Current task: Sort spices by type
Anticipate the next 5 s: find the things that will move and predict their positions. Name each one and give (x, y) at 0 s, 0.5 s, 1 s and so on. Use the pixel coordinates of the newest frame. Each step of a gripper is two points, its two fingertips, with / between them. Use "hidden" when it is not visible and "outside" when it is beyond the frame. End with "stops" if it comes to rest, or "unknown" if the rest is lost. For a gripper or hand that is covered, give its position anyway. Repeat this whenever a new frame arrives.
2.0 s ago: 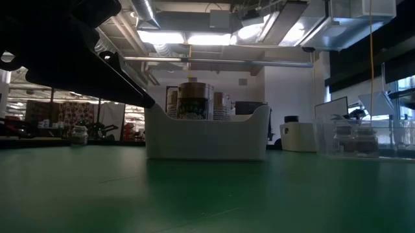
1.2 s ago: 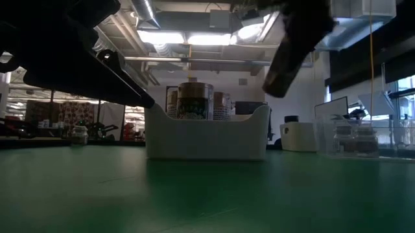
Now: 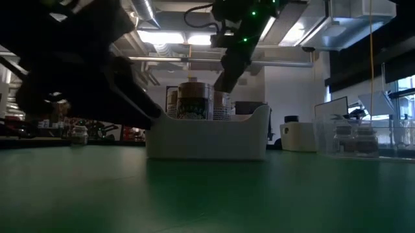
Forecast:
tall slim spice bottle: (224, 85) (231, 101) (232, 110) (233, 118) hidden hidden hidden hidden hidden hidden hidden
robot's left gripper: (159, 116)/(151, 126) (162, 119)/(160, 125) (162, 121)/(161, 126) (161, 122)/(161, 126) (159, 121)/(158, 127) (143, 98)/(139, 96) (135, 70)/(140, 65) (120, 85)/(131, 88) (99, 96)/(110, 103) (84, 110)/(95, 120) (80, 121)/(89, 131)
robot's right gripper: (225, 89)/(229, 84) (226, 105)/(229, 102) (228, 120)/(231, 116) (228, 119)/(231, 115) (225, 109)/(229, 105) (232, 71)/(235, 70) (260, 77)/(261, 76) (259, 95)/(260, 92) stops

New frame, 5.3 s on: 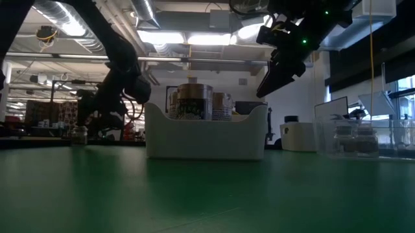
small glass jar with yellow label: (79, 136) (86, 136) (91, 137) (91, 137) (91, 137) (91, 137) (91, 136) (96, 122) (104, 89) (127, 68) (200, 72)
robot's left gripper: (79, 126)/(88, 137) (88, 128)/(94, 137) (92, 126)/(96, 136) (97, 115)/(98, 124) (91, 113)/(97, 119) (88, 127)/(96, 131) (92, 136)/(98, 139) (99, 125)/(102, 126) (108, 95)/(107, 93) (116, 74)/(111, 62) (205, 57)/(205, 38)
robot's right gripper: (257, 96)/(258, 93) (257, 96)/(259, 93) (257, 96)/(259, 93) (257, 96)/(259, 93) (258, 97)/(259, 93) (257, 96)/(258, 92) (257, 95)/(258, 92) (256, 93)/(258, 91) (260, 76)/(260, 79) outside/(289, 29) outside

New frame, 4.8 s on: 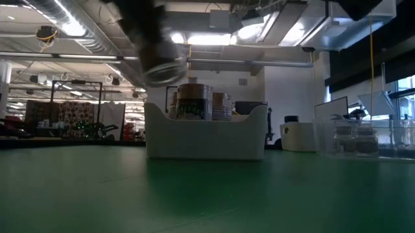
small glass jar with yellow label: (162, 63) (258, 85) (284, 137) (288, 146) (292, 146) (292, 146) (292, 146) (292, 146) (292, 145) (318, 85) (353, 52)
robot's left gripper: (160, 64)/(156, 48) (254, 83)/(261, 69) (274, 132)/(285, 130) (279, 130)/(297, 126) (222, 90)/(217, 80) (154, 151)/(128, 170) (124, 112)/(98, 107) (141, 104)/(125, 87) (141, 105)/(125, 89) stops
robot's right gripper: outside outside/(343, 9) outside/(340, 19) outside/(340, 24) outside/(332, 23) outside/(280, 45) (281, 66)/(267, 95) (285, 128)/(276, 135) (287, 149)/(280, 149) (314, 87)/(304, 97) (354, 49)/(350, 53)

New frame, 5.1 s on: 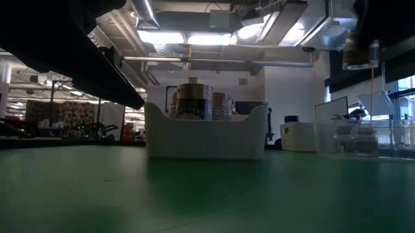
small glass jar with yellow label: (361, 48) (373, 79) (375, 108) (373, 128) (371, 140) stops
robot's right gripper: (359, 50)/(355, 53) (373, 80)/(381, 83) (363, 108)/(375, 110) (361, 127)/(373, 129) (362, 137)/(374, 138) (364, 121)/(378, 123) (389, 60)/(402, 84) outside outside outside outside

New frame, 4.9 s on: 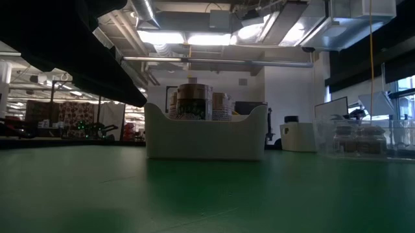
small glass spice jar: hidden hidden hidden hidden hidden hidden (403, 90) (404, 110) (404, 131) (404, 140) (405, 142)
robot's left gripper: (145, 103)/(132, 88) (145, 103)/(133, 88) (145, 103)/(133, 88) (145, 103)/(132, 88) (145, 103)/(132, 89) (145, 103)/(132, 89) (143, 105)/(131, 91) (140, 110)/(127, 98) stops
robot's right gripper: outside outside outside outside outside outside (414, 84)/outside (404, 105)/(406, 100) (413, 126)/outside (410, 139)/(413, 134) (403, 117)/(406, 112)

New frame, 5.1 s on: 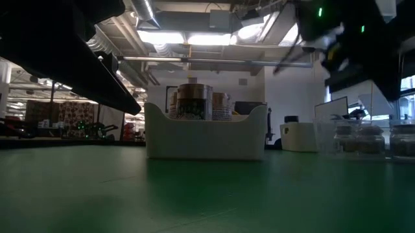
robot's left gripper: (139, 111)/(126, 101) (139, 112)/(126, 102) (140, 110)/(128, 98) (148, 98)/(135, 82) (150, 97)/(137, 79) (150, 96)/(137, 80) (150, 96)/(137, 79) (150, 96)/(137, 79) (150, 96)/(138, 79) (157, 99)/(152, 80) (153, 36)/(140, 15)
robot's right gripper: (397, 103)/(401, 100) outside outside outside outside outside outside outside outside outside (329, 44)/(325, 45)

